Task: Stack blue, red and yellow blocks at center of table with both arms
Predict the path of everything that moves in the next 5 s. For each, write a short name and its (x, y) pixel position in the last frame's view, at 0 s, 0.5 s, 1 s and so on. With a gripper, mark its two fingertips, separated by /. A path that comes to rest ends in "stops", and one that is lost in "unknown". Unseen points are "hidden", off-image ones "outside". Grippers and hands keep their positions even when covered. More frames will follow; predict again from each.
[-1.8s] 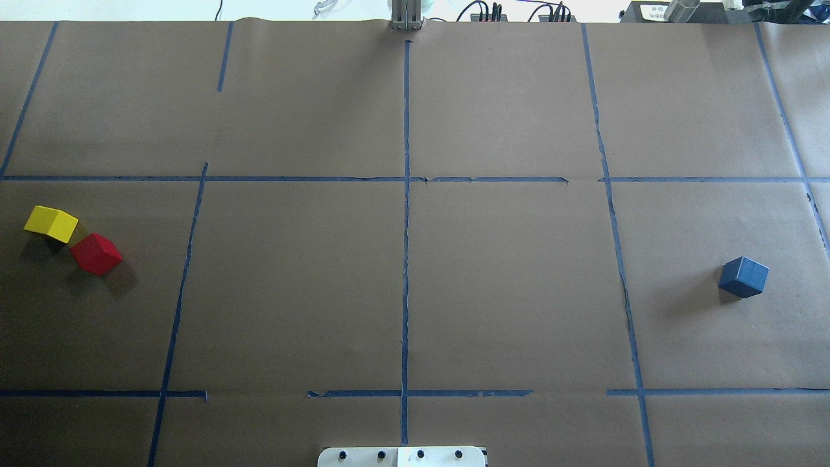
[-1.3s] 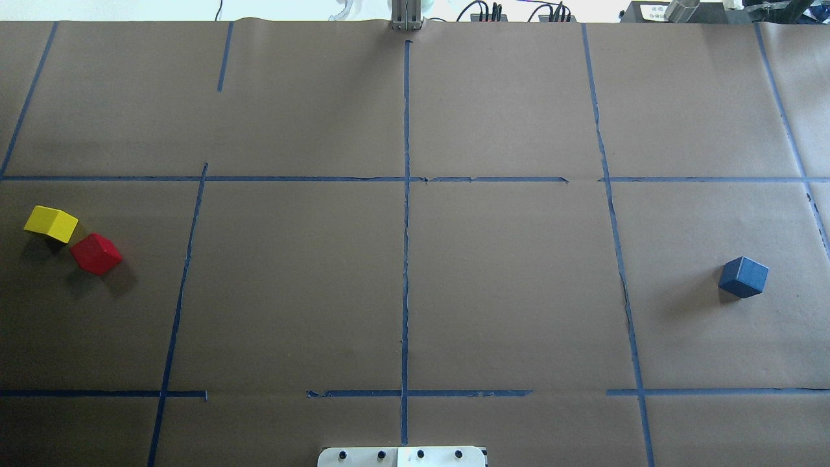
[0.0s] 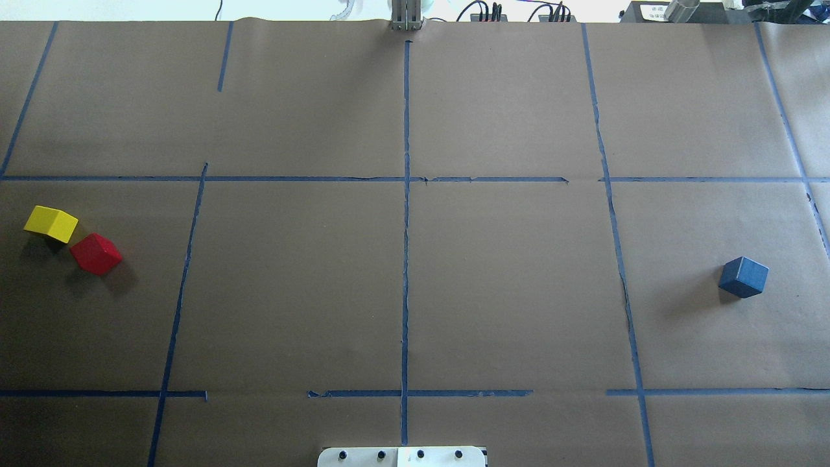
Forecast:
blue block: (743, 276) (743, 276) (743, 276) (743, 276) (742, 277) (679, 270) (581, 257) (484, 245) (436, 243) (418, 248) (405, 252)
robot's right gripper: outside (787, 244)/outside (756, 259)/(809, 273) (734, 275)/(784, 289) (725, 281)/(769, 292) (711, 267)/(740, 275) (614, 234)/(641, 241) (473, 247)/(501, 249) (412, 245)/(440, 247) (395, 252)/(423, 254) (391, 261)/(421, 263)

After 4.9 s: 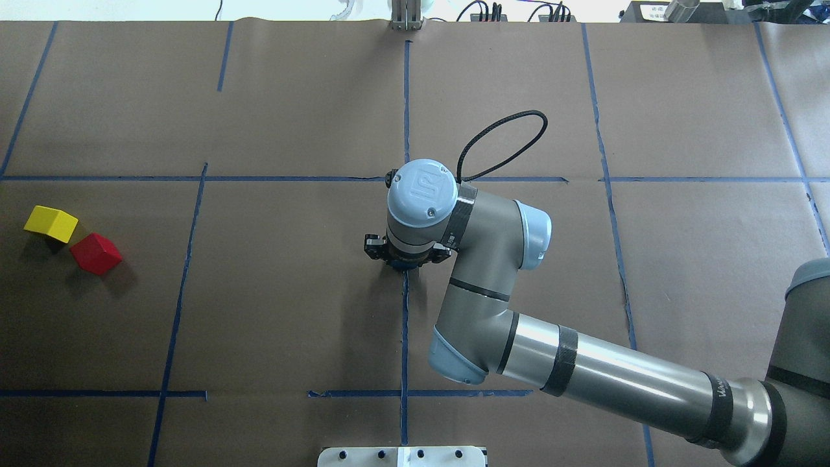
red block: (96, 254) (96, 254) (96, 254) (96, 254) (96, 254) (97, 256) (101, 256) (111, 251) (166, 241) (282, 243) (349, 250)
robot's left gripper: outside outside outside outside/(26, 226) (73, 218)/(105, 243) (90, 228)/(119, 257) (88, 244)/(116, 272) (100, 252)/(118, 268) (149, 225)/(171, 237) (282, 243)/(311, 250) (367, 247)/(397, 251)
robot's right gripper: (393, 259)/(420, 261) (384, 256)/(429, 255) (419, 193)/(474, 199) (533, 183)/(587, 191) (580, 194)/(633, 197) (581, 195)/(634, 197) (582, 197)/(635, 199) (583, 197)/(636, 199) (587, 194)/(640, 196) (602, 184)/(655, 188) (611, 184)/(665, 188)

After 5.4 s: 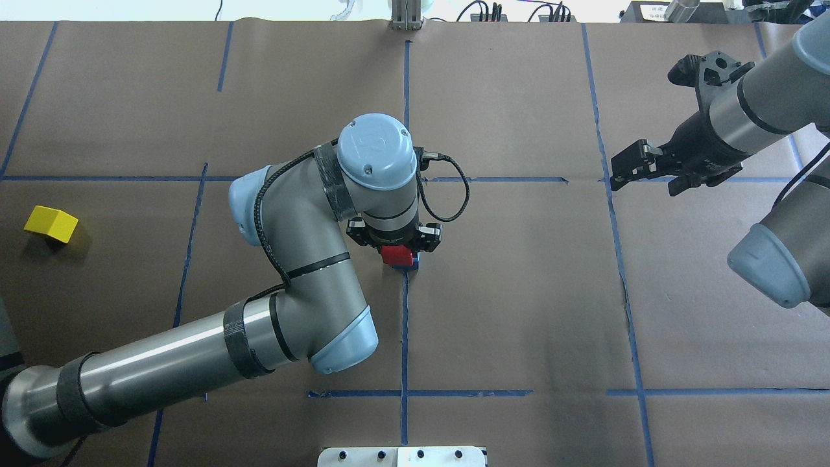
robot's left gripper: (384, 250)/(413, 253) (393, 256)/(423, 258) (395, 251)/(425, 253) (394, 247)/(423, 249) (391, 246)/(425, 249) (384, 238)/(435, 241) (320, 201)/(373, 206) (184, 177)/(232, 194) (86, 173)/(131, 191) (44, 179)/(86, 193) (19, 195)/(62, 205)

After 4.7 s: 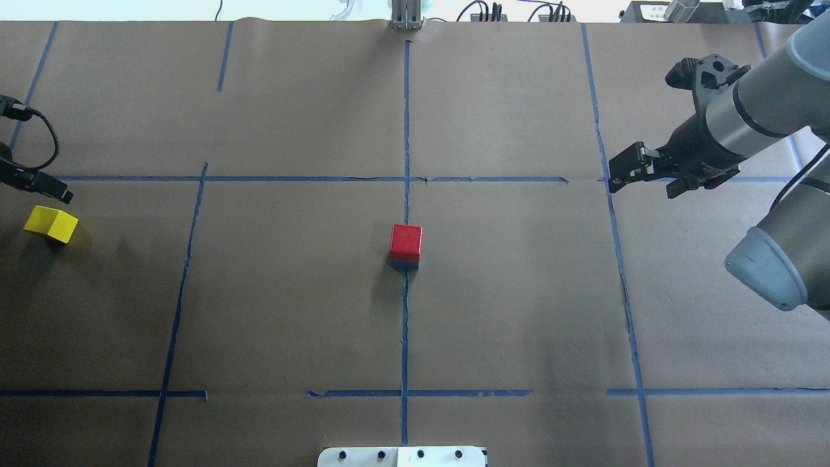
yellow block: (51, 223) (51, 223) (51, 223) (51, 223) (57, 224) (114, 201) (221, 198) (342, 213) (394, 226) (404, 234) (407, 231)
robot's left gripper: (31, 185)/(72, 198) (15, 201)/(59, 208) (19, 207)/(63, 214) (32, 219)/(74, 227) (51, 223)/(79, 229) (95, 193)/(121, 198) (243, 207)/(273, 209) (358, 221)/(391, 223) (383, 231)/(415, 232) (390, 238)/(422, 240) (392, 233)/(424, 234)

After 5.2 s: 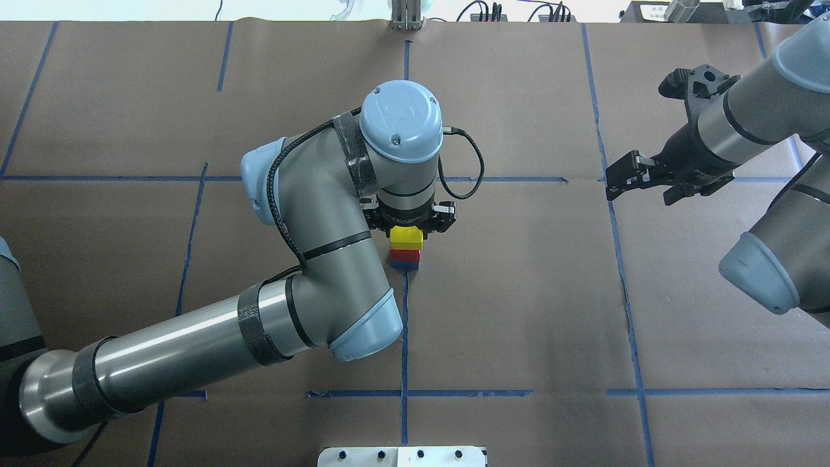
robot's left gripper: (392, 232)/(424, 234) (391, 231)/(423, 233) (392, 230)/(424, 232) (392, 231)/(425, 232) (382, 228)/(436, 230) (331, 220)/(388, 224) (183, 211)/(238, 227) (9, 196)/(57, 220) outside outside outside
robot's right gripper: (610, 196)/(663, 200) (610, 196)/(663, 200) (610, 195)/(663, 199) (609, 195)/(663, 199) (609, 195)/(663, 199) (628, 192)/(682, 195) (729, 177)/(784, 176) outside outside outside outside

